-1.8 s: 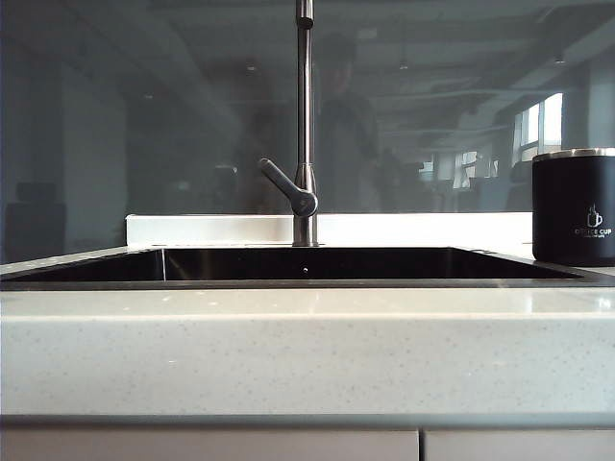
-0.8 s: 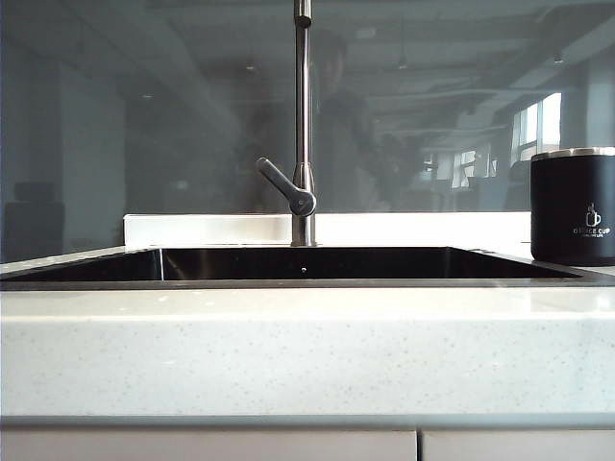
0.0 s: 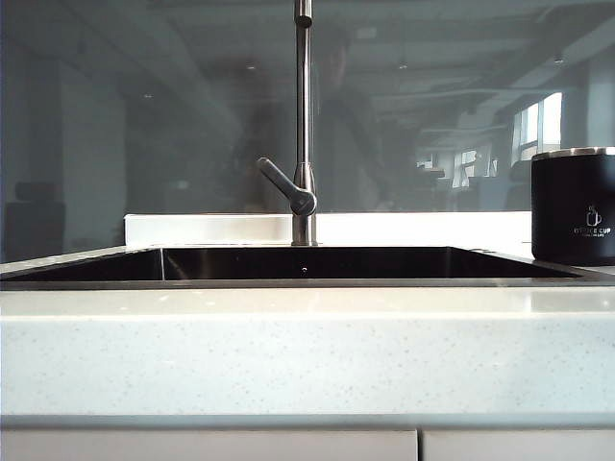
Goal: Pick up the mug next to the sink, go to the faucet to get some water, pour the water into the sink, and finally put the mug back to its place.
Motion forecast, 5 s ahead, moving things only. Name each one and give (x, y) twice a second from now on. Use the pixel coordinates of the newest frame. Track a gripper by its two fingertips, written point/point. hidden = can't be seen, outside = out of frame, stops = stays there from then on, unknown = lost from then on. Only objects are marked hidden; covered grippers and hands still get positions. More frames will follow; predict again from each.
black mug: (581, 206) (581, 206) (581, 206) (585, 206) (429, 115) (318, 71) (304, 70) stops
robot's left gripper: outside outside outside outside (46, 106)/(47, 106) (180, 166)/(191, 156) (238, 169)/(255, 148) (265, 161)/(282, 141) (272, 160)/(285, 139) (276, 162)/(285, 142) (271, 153)/(281, 138)
robot's right gripper: outside outside outside outside (487, 121)/(491, 123) (356, 76)/(359, 78) (347, 87)/(350, 88) (347, 81)/(350, 82) stops

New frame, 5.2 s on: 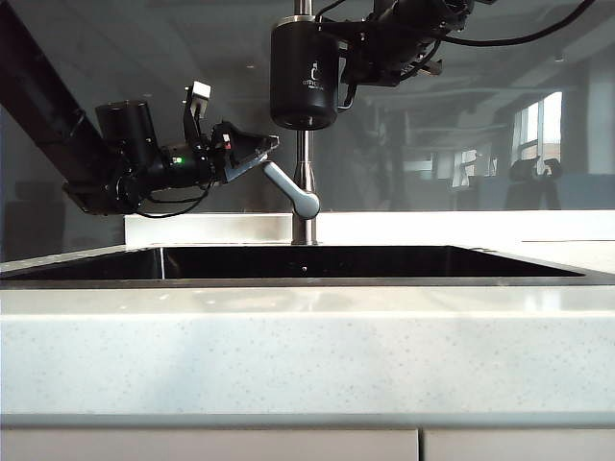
black mug: (306, 73) (305, 71) (306, 71) (306, 72) (306, 75) (311, 95) (395, 90) (413, 75) (420, 61) (420, 56) (399, 65)
robot's left gripper: (267, 154)/(278, 140) (253, 169)/(266, 156) (252, 170)/(266, 157) (259, 176)/(275, 163) (253, 180)/(273, 170) (248, 185)/(269, 173) stops
robot's right gripper: (348, 80)/(351, 81) (348, 77)/(351, 78) (348, 76)/(351, 77) (348, 77)/(351, 78) (348, 79)/(351, 80) (349, 87)/(352, 87) (406, 45)/(409, 42) (391, 34)/(391, 31) (386, 22)/(385, 18) (383, 20)/(382, 17) (387, 19)/(387, 15)

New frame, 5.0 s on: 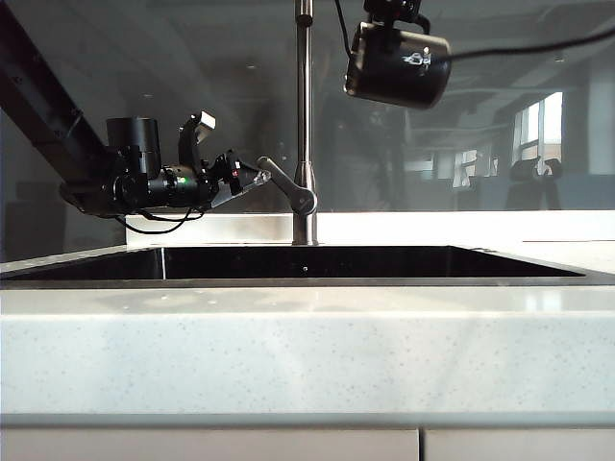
black mug: (398, 65) (398, 136) (485, 165) (558, 193) (554, 207) stops
robot's right gripper: (391, 20)/(391, 16) (436, 124)/(439, 123) (565, 178)/(569, 178) outside (611, 192)/outside (603, 192)/(608, 192) (597, 191)/(612, 192) (602, 205)/outside outside outside outside

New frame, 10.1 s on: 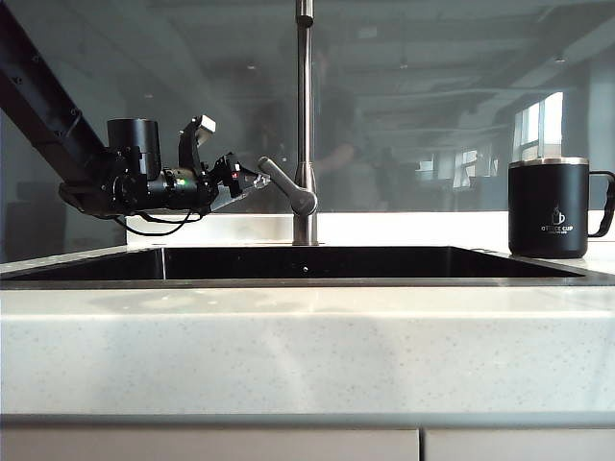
robot's left gripper: (249, 189)/(269, 178) (244, 191)/(267, 179) (171, 147)/(208, 135) (140, 9)/(141, 9) outside outside outside outside stops

